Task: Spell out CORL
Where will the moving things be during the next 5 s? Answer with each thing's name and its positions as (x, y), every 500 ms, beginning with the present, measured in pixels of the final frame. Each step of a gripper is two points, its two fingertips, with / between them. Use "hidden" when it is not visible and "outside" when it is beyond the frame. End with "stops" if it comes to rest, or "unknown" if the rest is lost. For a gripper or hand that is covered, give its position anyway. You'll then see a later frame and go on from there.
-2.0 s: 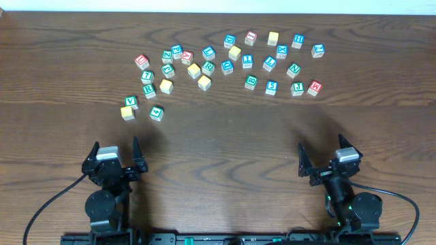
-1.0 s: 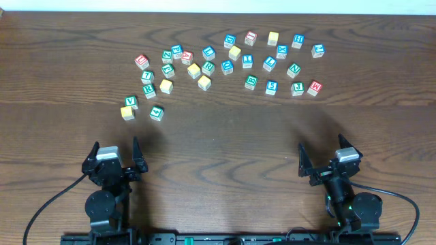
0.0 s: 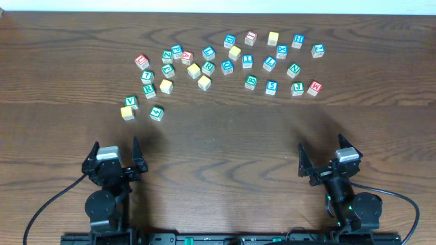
robot's left gripper: (99, 143)/(134, 138) (103, 141)/(137, 138) (101, 115)/(137, 114) (105, 93)/(140, 91) (124, 75)/(157, 75) (146, 77)/(175, 84) (154, 82)/(177, 88) (158, 78)/(178, 83) (161, 83)/(175, 87) (164, 85)/(172, 87) (163, 90)/(171, 91)

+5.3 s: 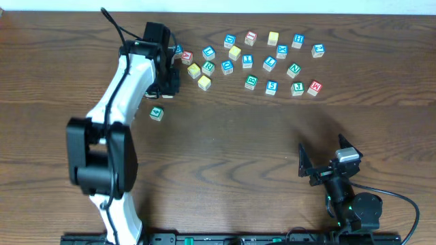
yellow C block: (168, 91) hidden hidden hidden hidden hidden (199, 115) stops
robot's left gripper: (165, 90)/(173, 91) (194, 108)/(202, 108) (196, 108)/(204, 107) (196, 109)/(204, 109) (196, 111)/(204, 111) (196, 113)/(204, 113) (194, 114)/(205, 114) (192, 114)/(207, 114) (173, 79)/(194, 78) (133, 93)/(155, 88) (122, 99)/(145, 93)

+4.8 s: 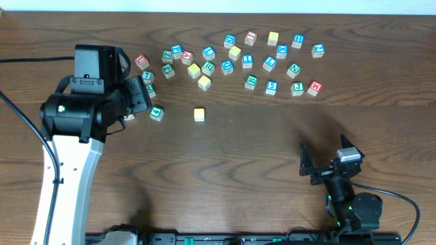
robot's left gripper: (122, 97)/(145, 91) (119, 99)/(143, 94) (117, 99)/(141, 95) (117, 99)/(141, 95) (116, 98)/(142, 92) (102, 91)/(132, 84) (93, 94)/(122, 85) stops
robot's right gripper: (302, 143)/(338, 135) (305, 138)/(343, 129) (300, 108)/(337, 94) (294, 81)/(327, 72) (288, 77)/(319, 70) (274, 47)/(304, 46) (235, 26)/(257, 29) (227, 46)/(243, 50) (228, 42)/(242, 46) (229, 47)/(241, 51) (230, 50)/(239, 53)

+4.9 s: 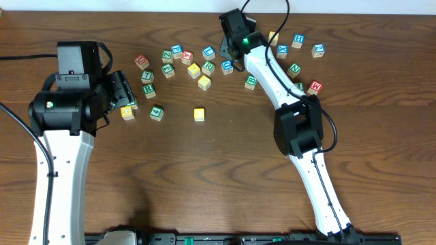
yellow O block: hidden hidden hidden (237, 63) (227, 84) (215, 109) (215, 114) stops
robot's right gripper: (230, 48)/(239, 52) (232, 51)/(238, 53) (235, 51)/(241, 52) (233, 54)/(240, 55) (219, 96)/(226, 96) (212, 110)/(218, 108) (211, 115)/(219, 113) (210, 116)/(221, 114) (209, 108)/(221, 106) (203, 88)/(218, 85) (211, 70)/(229, 67)

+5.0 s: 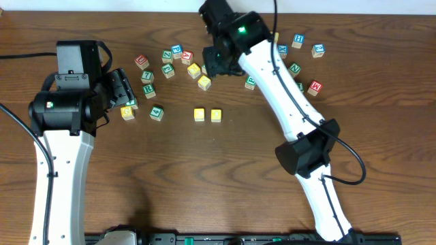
robot's left gripper: (94, 92)/(123, 83) (94, 92)/(123, 83) (94, 92)/(123, 83) (94, 92)/(123, 84) (94, 93)/(123, 85) (94, 93)/(123, 85) (94, 93)/(123, 85) (94, 93)/(123, 84) (133, 58)/(159, 54) (185, 50)/(207, 52) (196, 58)/(216, 61)
robot's right gripper: (211, 70)/(229, 67) (231, 60)/(251, 59) (256, 48)/(275, 49) (269, 44)/(288, 47) (268, 44)/(283, 50) (267, 52)/(281, 58) (263, 54)/(277, 60) (255, 58)/(270, 62) (263, 58)/(279, 63) stops

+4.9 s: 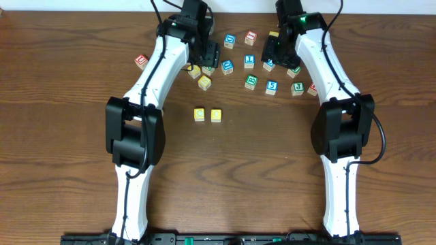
green R block: (208, 68) (208, 68) (208, 68) (207, 68) (207, 68) hidden hidden hidden (213, 80) (226, 97) (232, 109)
robot's left gripper: (195, 56)/(216, 59) (201, 63)/(221, 68) (200, 63)/(219, 68) (203, 62)/(215, 66) (203, 61)/(215, 65) (202, 64)/(214, 67) (204, 64)/(212, 66) (201, 54)/(209, 55) (209, 78)/(219, 77) (223, 101)/(232, 101) (228, 108)/(237, 109)
robot's right gripper: (265, 59)/(282, 63) (266, 60)/(282, 65) (266, 61)/(283, 65) (267, 61)/(285, 65) (267, 62)/(285, 66) (267, 62)/(285, 66) (267, 62)/(286, 66) (269, 62)/(287, 66) (277, 59)/(295, 64) (279, 59)/(298, 65) (279, 60)/(299, 66)

